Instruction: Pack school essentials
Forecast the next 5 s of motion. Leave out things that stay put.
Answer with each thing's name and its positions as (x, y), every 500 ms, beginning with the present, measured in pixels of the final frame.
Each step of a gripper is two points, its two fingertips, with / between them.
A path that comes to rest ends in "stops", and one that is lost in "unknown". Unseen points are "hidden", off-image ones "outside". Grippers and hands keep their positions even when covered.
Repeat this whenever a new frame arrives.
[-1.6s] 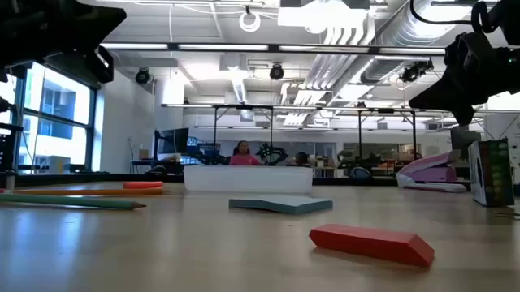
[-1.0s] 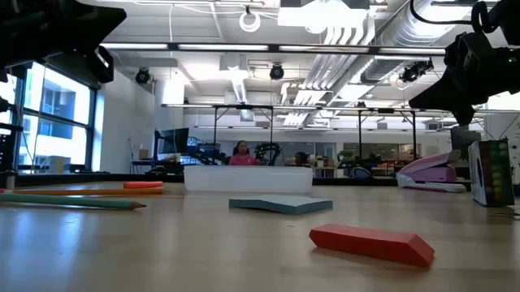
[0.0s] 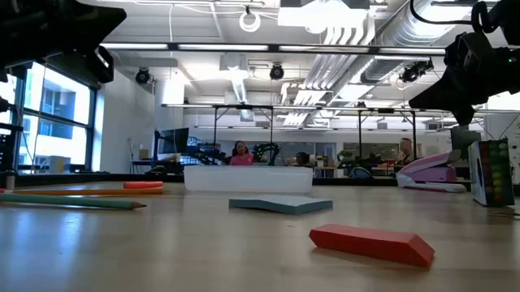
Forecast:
robot's left gripper: (125, 13)/(125, 13) (125, 13)/(125, 13) (125, 13)/(125, 13) (125, 13)/(125, 13) (126, 14)/(126, 14) (126, 14)/(126, 14) (126, 15)/(126, 14) (127, 15)/(126, 15) (130, 19)/(130, 19) (134, 26)/(134, 25) (135, 29)/(135, 29)
robot's right gripper: (408, 107)/(408, 107) (408, 107)/(408, 107) (408, 107)/(408, 107) (408, 107)/(408, 107) (408, 107)/(408, 107) (408, 107)/(408, 107) (408, 108)/(408, 108) (408, 107)/(408, 108) (407, 94)/(407, 94) (428, 57)/(428, 58) (448, 21)/(448, 21)

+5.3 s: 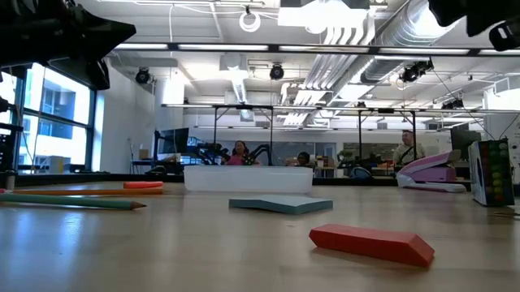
green-handled scissors: (515, 215) (515, 215) (515, 215) (515, 215) (515, 215) (515, 215) (515, 215) (515, 215) (511, 187) (486, 153) (341, 140)
robot's right gripper: (476, 35)/(477, 35) outside outside outside outside outside outside outside outside outside (357, 151)/(360, 153)

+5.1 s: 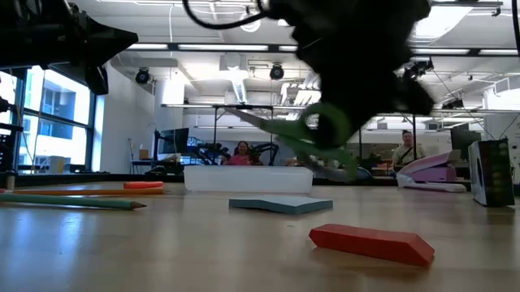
green-handled scissors: (307, 140) (248, 119) (259, 127) (268, 151) (271, 156) (270, 175) (268, 186) stops
robot's left gripper: (138, 37)/(138, 37) (137, 36)/(137, 35) (137, 36)/(137, 35) (137, 36)/(137, 36) (137, 36)/(137, 36) (137, 36)/(137, 36) (138, 39)/(138, 38) (142, 67)/(141, 56) (140, 41)/(138, 27) (147, 70)/(152, 62) (137, 118)/(152, 110)
robot's right gripper: (320, 148)/(322, 150) (263, 130)/(265, 131) (274, 125)/(275, 125) (283, 157)/(284, 157) (292, 168)/(294, 168) (289, 168)/(296, 168) (285, 141)/(293, 143) (299, 96)/(309, 99) (324, 63)/(334, 67) (355, 41)/(363, 45) (359, 38)/(366, 41)

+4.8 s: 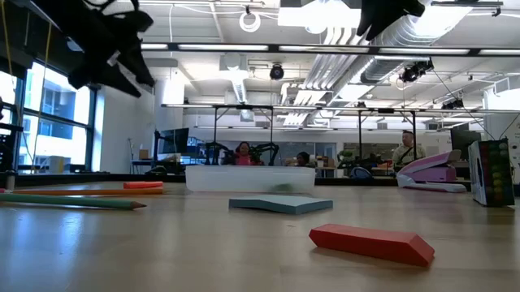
orange-red highlighter: (143, 185) (143, 185) (143, 185) (143, 185) (143, 185) (150, 178) (191, 142) (232, 105) (235, 128) (230, 164) (227, 187)
robot's left gripper: (141, 97)/(154, 88) (132, 141)/(148, 137) (130, 170)/(148, 168) (123, 188)/(140, 189) (128, 193)/(134, 193) (128, 184)/(133, 184) (189, 133)/(193, 130) (229, 105)/(231, 102) (238, 133)/(239, 132) (234, 163)/(234, 163) (225, 160)/(225, 160)

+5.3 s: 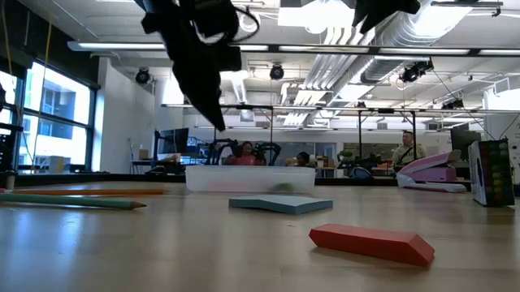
robot's left gripper: (223, 128)/(223, 126) (195, 85)/(193, 76) (154, 104)/(150, 95) (144, 108)/(138, 101) (148, 111)/(143, 106) (146, 112)/(144, 106) (114, 120)/(114, 113) stops
robot's right gripper: (353, 28)/(360, 34) outside outside outside (316, 22)/(333, 32) (320, 13)/(347, 37) (361, 58)/(389, 87) (305, 11)/(341, 59) (344, 150)/(375, 165) (385, 265)/(409, 248) (404, 272)/(410, 266)

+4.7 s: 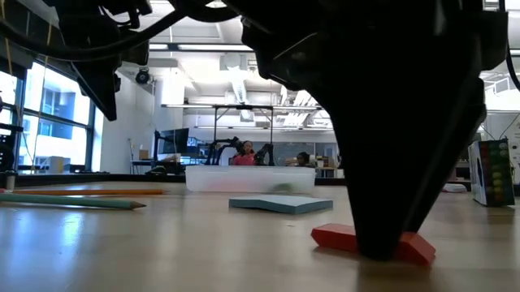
red eraser: (375, 243) (381, 241) (336, 182) (258, 94) (250, 105) (247, 138) (251, 160) (258, 178) (262, 189) stops
robot's left gripper: (114, 119)/(114, 112) (116, 120)/(116, 114) (110, 120)/(109, 113) (93, 112)/(90, 104) (94, 100)/(91, 91) (99, 100)/(96, 91) (109, 96)/(107, 86) (101, 99)/(101, 88) (83, 105)/(86, 93) (49, 133)/(49, 128) (18, 163)/(21, 164)
robot's right gripper: (396, 276)/(414, 259) (403, 271)/(408, 267) (318, 166)/(327, 168) (258, 82)/(265, 83) (250, 105)/(254, 105) (251, 135)/(254, 135) (260, 168)/(268, 168) (253, 129)/(265, 128) (278, 91)/(287, 91) (287, 83)/(295, 83) (288, 83)/(296, 83)

